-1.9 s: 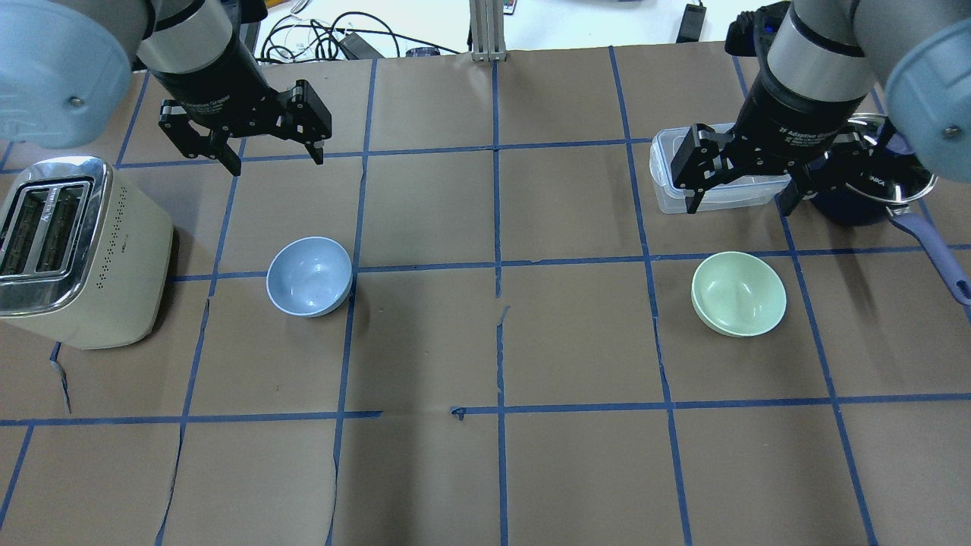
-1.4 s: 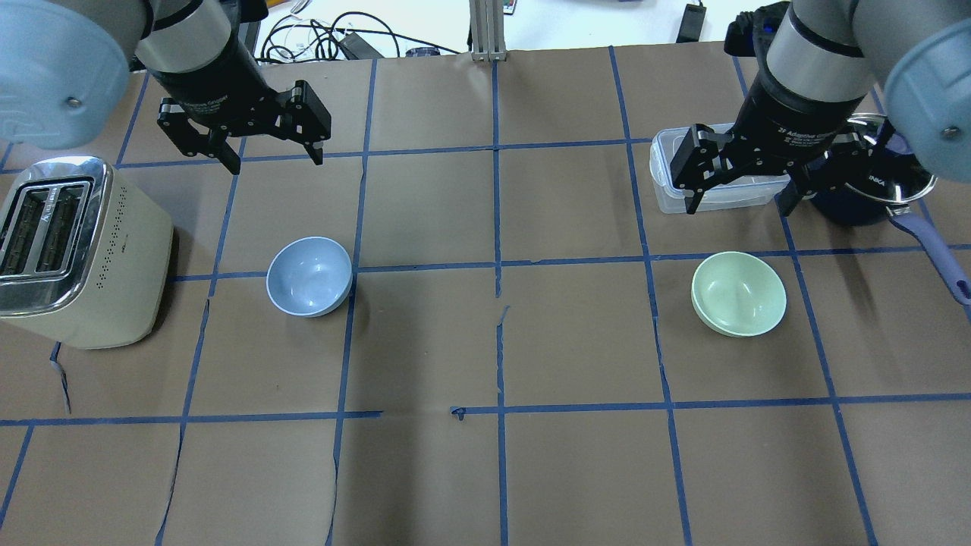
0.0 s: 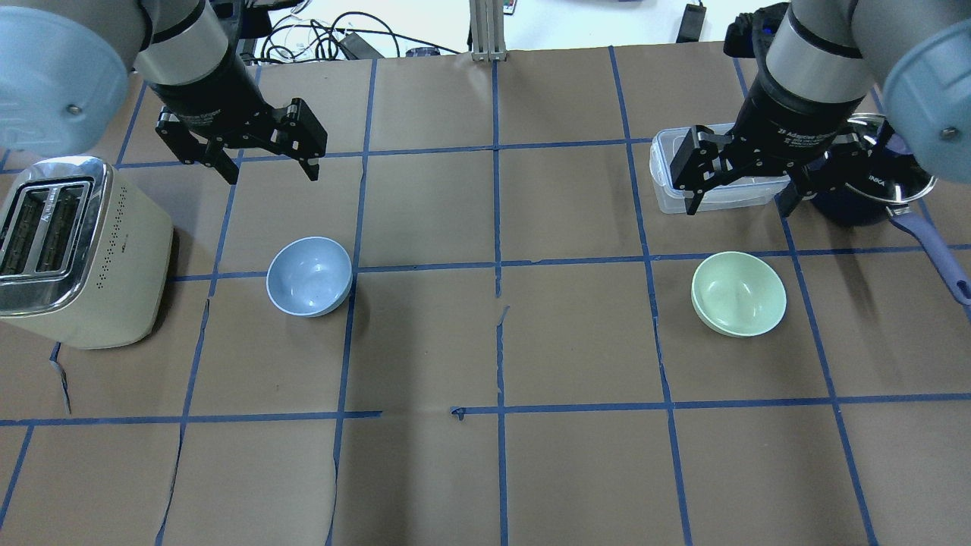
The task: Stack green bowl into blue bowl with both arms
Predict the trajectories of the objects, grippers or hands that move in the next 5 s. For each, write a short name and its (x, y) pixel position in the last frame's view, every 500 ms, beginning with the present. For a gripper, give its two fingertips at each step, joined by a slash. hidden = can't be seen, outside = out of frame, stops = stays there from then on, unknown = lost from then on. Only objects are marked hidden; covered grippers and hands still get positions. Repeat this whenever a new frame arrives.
blue bowl: (309, 278) (309, 278) (309, 278) (311, 276) (354, 250) (435, 225) (490, 226) (507, 238) stops
green bowl: (739, 294) (739, 294) (739, 294) (739, 294) (739, 294) (739, 294) (739, 294) (739, 294) (740, 293) (752, 267) (755, 232)
robot's left gripper: (235, 179)/(309, 175) (209, 221)/(272, 220) (234, 271)/(279, 271) (274, 280)/(292, 279) (313, 260)/(315, 260) (407, 227)/(410, 227) (467, 242)/(470, 241) (463, 243)/(478, 239) (398, 220)/(437, 216) (308, 201)/(359, 203) (257, 197)/(324, 197)
robot's right gripper: (692, 208)/(776, 211) (696, 213)/(780, 214) (686, 233)/(763, 234) (670, 249)/(736, 242) (679, 275)/(738, 264) (691, 292)/(747, 280) (688, 298)/(743, 286) (684, 306)/(739, 293) (690, 297)/(730, 287) (710, 284)/(712, 283) (713, 246)/(715, 245)

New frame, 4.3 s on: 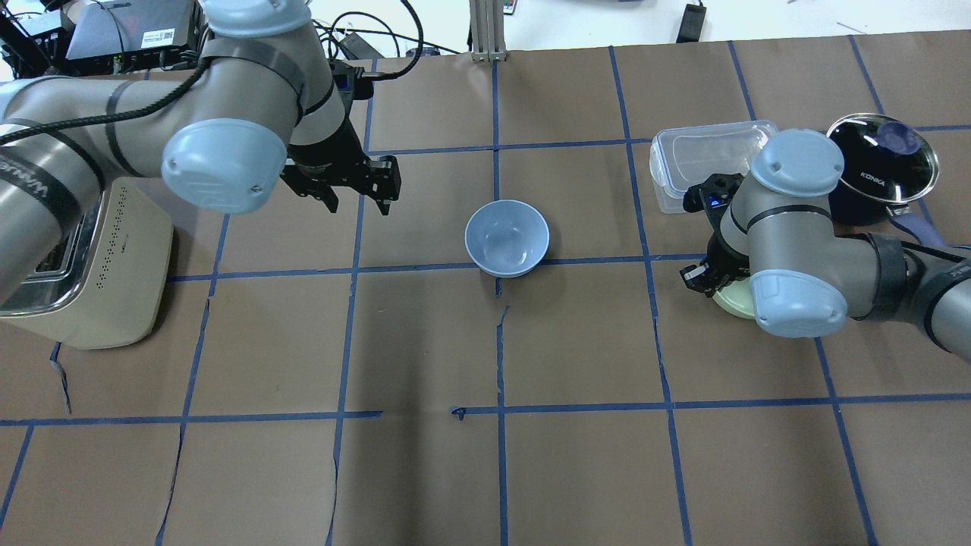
green bowl: (751, 279) (754, 244) (718, 226) (652, 222) (585, 217) (542, 207) (522, 206) (514, 216) (510, 226) stops
robot's left gripper: (341, 207)/(387, 208) (265, 198)/(328, 199) (249, 192)/(322, 189) (241, 162)/(316, 158) stops
robot's right gripper: (706, 291)/(714, 289) (714, 261)/(717, 261) (688, 211)/(691, 210) (615, 198)/(617, 198) (536, 200)/(538, 201) (504, 191)/(506, 192) (485, 191)/(487, 191) (478, 205)/(482, 207) (474, 205)/(484, 209) (469, 177)/(510, 190) (512, 146)/(574, 154)

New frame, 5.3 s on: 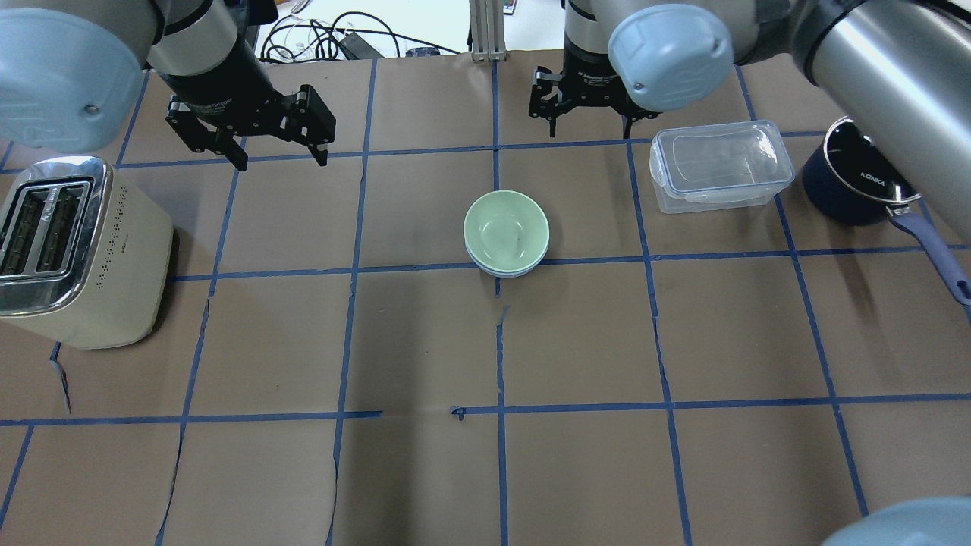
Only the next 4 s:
robot's right gripper: (559, 132)/(625, 134) (663, 158)/(737, 155) (695, 167)/(775, 165) (681, 181)/(761, 180) (674, 181)/(754, 181) (676, 184)/(756, 185) stops

